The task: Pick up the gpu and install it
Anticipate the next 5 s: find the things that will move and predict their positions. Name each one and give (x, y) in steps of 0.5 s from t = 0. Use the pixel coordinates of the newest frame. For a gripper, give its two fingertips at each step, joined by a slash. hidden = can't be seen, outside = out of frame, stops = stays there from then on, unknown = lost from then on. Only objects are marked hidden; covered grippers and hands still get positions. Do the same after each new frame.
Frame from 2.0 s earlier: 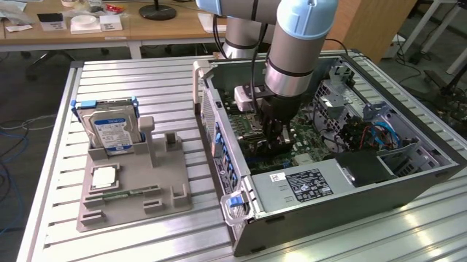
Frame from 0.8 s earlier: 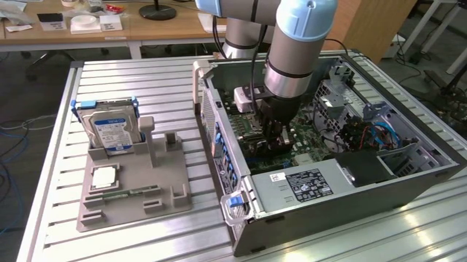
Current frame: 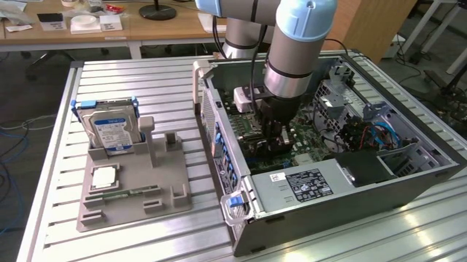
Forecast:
gripper: (265, 145)/(268, 152) (264, 142)/(269, 154) (263, 139)/(271, 157) (263, 138)/(271, 156) (264, 135)/(272, 153) (265, 132)/(273, 150) (266, 129)/(274, 147) (266, 127)/(274, 146) stops

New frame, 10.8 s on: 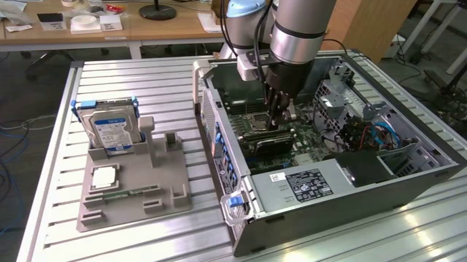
gripper: (271, 128)/(271, 129) (271, 128)/(271, 129) (271, 128)/(271, 128) (270, 128)/(270, 129) (270, 130)/(270, 130) (269, 132)/(269, 132) (269, 132)/(269, 132) (269, 134)/(269, 134) stops

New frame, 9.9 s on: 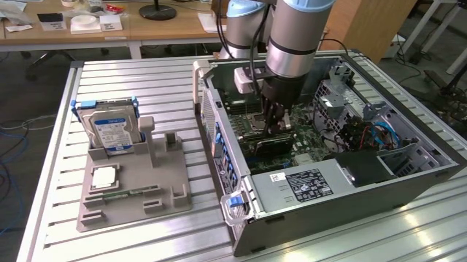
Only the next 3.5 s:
gripper: (268, 136)/(268, 136) (268, 133)/(269, 133) (270, 130)/(270, 130) (271, 127)/(271, 127) (272, 123)/(272, 123) (273, 119)/(273, 119) stops

